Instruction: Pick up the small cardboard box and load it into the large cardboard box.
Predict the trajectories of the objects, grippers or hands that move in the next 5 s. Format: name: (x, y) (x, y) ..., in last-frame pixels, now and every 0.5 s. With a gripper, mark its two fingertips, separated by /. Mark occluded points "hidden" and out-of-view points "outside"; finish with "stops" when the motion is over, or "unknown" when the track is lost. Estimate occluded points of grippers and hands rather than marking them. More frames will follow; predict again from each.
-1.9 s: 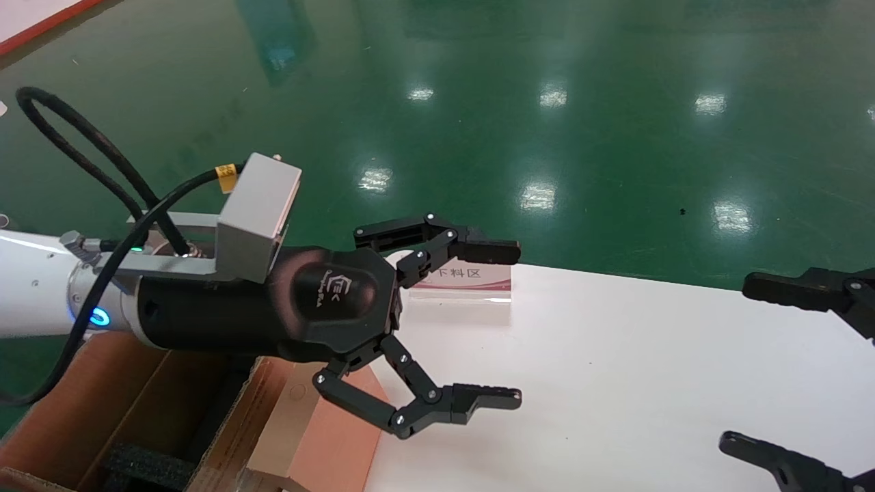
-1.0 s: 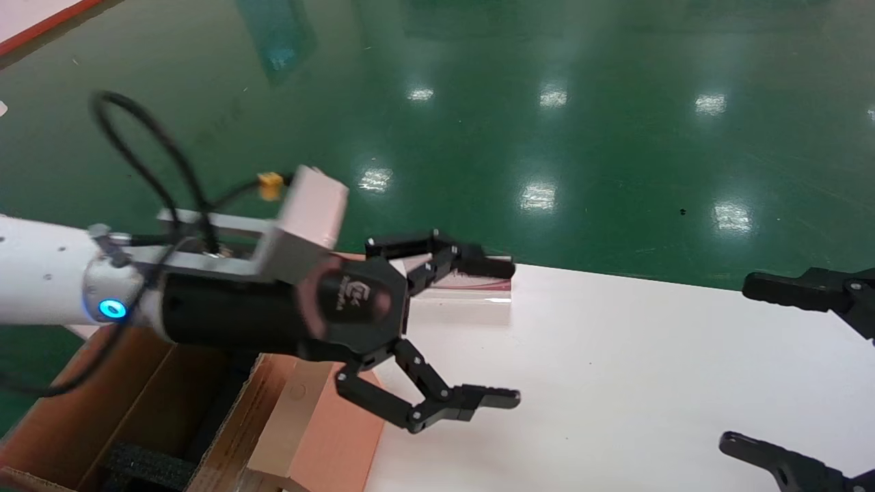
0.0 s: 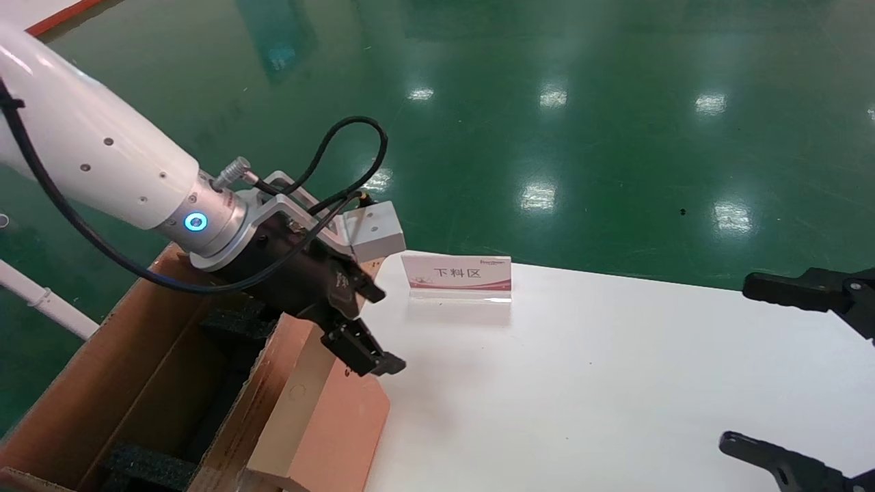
small cardboard box: (320, 430) (305, 435) (291, 439) (279, 443) (279, 443) (282, 443) (286, 444) (283, 443) (284, 443) (287, 429) (295, 412)
robot's left gripper: (404, 375)/(397, 314) (342, 401)/(327, 344) (307, 386)/(287, 330) (275, 393)/(252, 338) (257, 430)/(233, 375) (258, 461)/(236, 404) (266, 478)/(247, 419) (266, 477)/(248, 419) (267, 475)/(250, 423) (266, 468)/(255, 435) (275, 450)/(268, 430)
robot's right gripper: (836, 465)/(848, 314) (836, 465)/(848, 314) (836, 465)/(848, 314) (836, 465)/(848, 314) (836, 465)/(848, 314) (836, 465)/(848, 314) (836, 465)/(848, 314) (836, 465)/(848, 314) (832, 459)/(844, 316) (814, 431)/(825, 329) (801, 394)/(806, 352)

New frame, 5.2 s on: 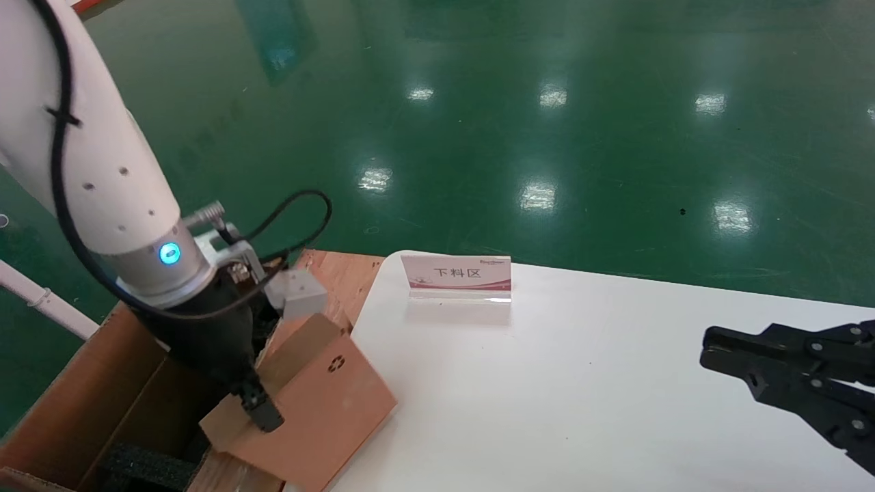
small cardboard box: (298, 405) (284, 251) (167, 189) (78, 253) (81, 317) (85, 361) (86, 371) (94, 360) (105, 351) stops
robot's left gripper: (291, 422)/(283, 404) (279, 268)/(268, 253) (134, 220)/(122, 203) (43, 297)/(30, 281) (59, 355)/(46, 342) (72, 393)/(59, 382) (71, 393)/(57, 383) (84, 379)/(70, 369) (95, 374)/(81, 365) stops
robot's right gripper: (800, 384)/(803, 360) (800, 375)/(801, 368) (800, 376)/(801, 367) (801, 393)/(806, 353) (814, 429)/(824, 329) (832, 458)/(844, 316) (837, 465)/(849, 314) stops

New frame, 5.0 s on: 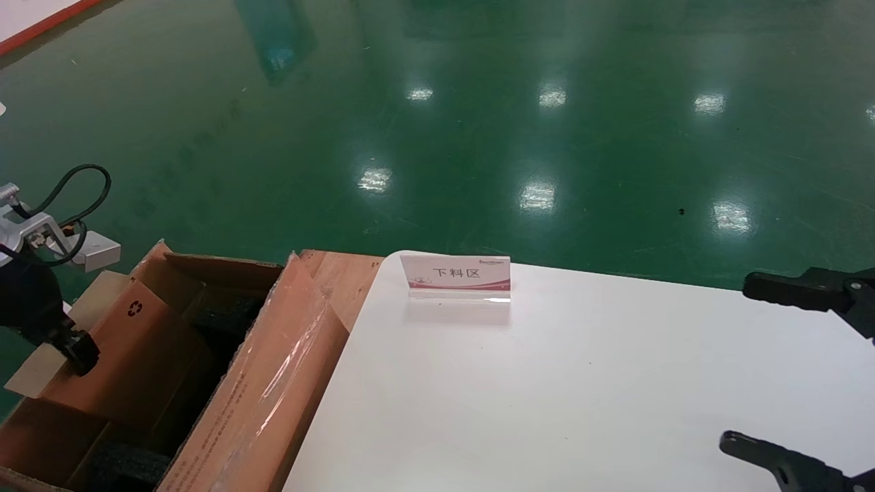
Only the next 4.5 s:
small cardboard box: (108, 354) (105, 360) (101, 366) (128, 378) (184, 408) (199, 417) (203, 420) stops
robot's left gripper: (98, 376)/(84, 367) (95, 382)/(81, 374) (90, 386)/(76, 377) (92, 387)/(72, 375) (108, 372)/(73, 350) (173, 306)/(139, 276) (242, 277)/(215, 240) (323, 294)/(306, 247) (430, 342)/(425, 276) (512, 393)/(516, 301)

